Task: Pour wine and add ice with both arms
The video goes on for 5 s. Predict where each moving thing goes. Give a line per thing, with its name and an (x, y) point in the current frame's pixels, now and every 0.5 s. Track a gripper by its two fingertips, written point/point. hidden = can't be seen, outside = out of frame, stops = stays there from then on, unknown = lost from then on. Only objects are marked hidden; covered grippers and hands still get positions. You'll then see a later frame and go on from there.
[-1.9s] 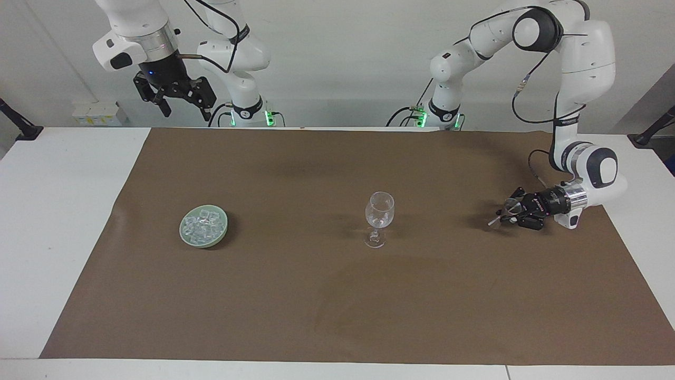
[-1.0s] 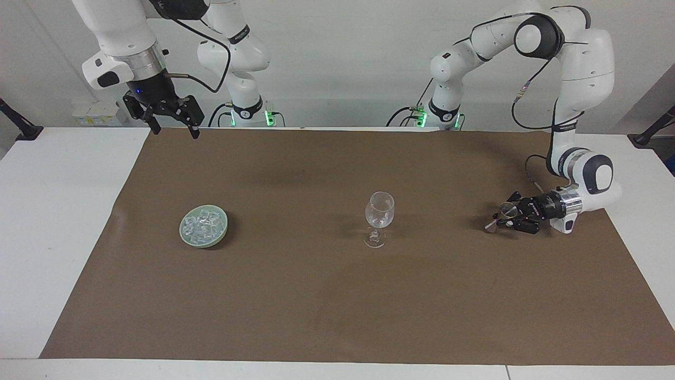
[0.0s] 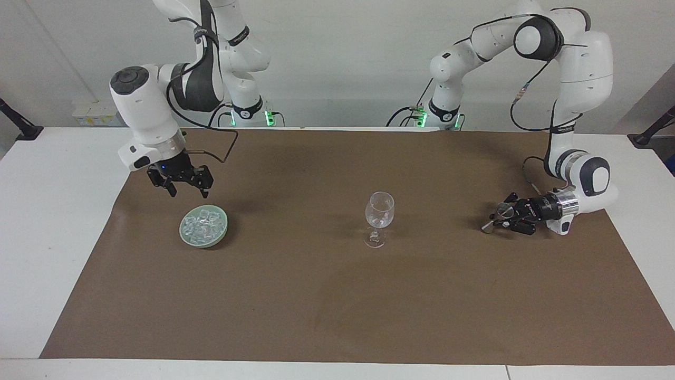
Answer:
robot's left gripper: (495, 225)/(492, 219) (494, 225)/(491, 219) (493, 225)/(490, 219) (492, 225)/(489, 219) (494, 227)/(489, 217) (501, 234)/(489, 209) (508, 235)/(497, 209) (523, 236)/(513, 210) (540, 237)/(532, 213) (555, 229)/(551, 206) (550, 207)/(560, 191)
robot's right gripper: (175, 194)/(205, 195) (178, 218)/(204, 215) (180, 222)/(199, 217) (181, 223)/(198, 219) stops

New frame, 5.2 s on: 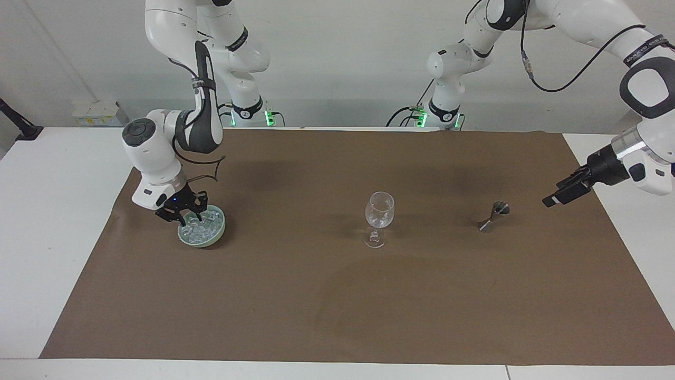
clear ice cube: (193, 222) (193, 221) (194, 219) (214, 203) (275, 194) (336, 184) (373, 180) (381, 193) (385, 193) (382, 207) (380, 220)
robot's left gripper: (547, 203)/(560, 188) (536, 179)/(560, 168) (523, 158)/(556, 155) (514, 138)/(549, 138) (500, 136)/(536, 138) (498, 136)/(534, 138) (499, 137)/(535, 138) (501, 137)/(538, 139) stops
robot's right gripper: (184, 224)/(200, 220) (188, 223)/(198, 220) (187, 220)/(198, 217) (205, 206)/(217, 203) (276, 193)/(288, 191) (333, 185)/(345, 182) (370, 183)/(381, 179) (381, 196)/(392, 191) (381, 197)/(392, 192) (378, 198)/(394, 190) (361, 198)/(391, 184)

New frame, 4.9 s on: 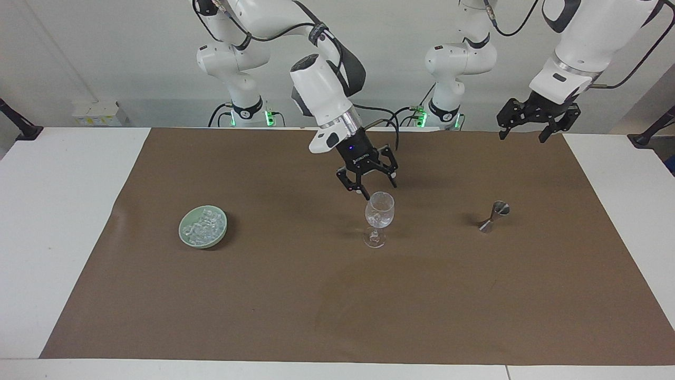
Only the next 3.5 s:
robot's right gripper: (371, 199)/(394, 188) (326, 178)/(359, 167) (262, 133)/(298, 129) (211, 111)/(251, 114) (194, 113)/(235, 116) (183, 117)/(223, 121) (173, 115)/(213, 118) (174, 117)/(214, 120)

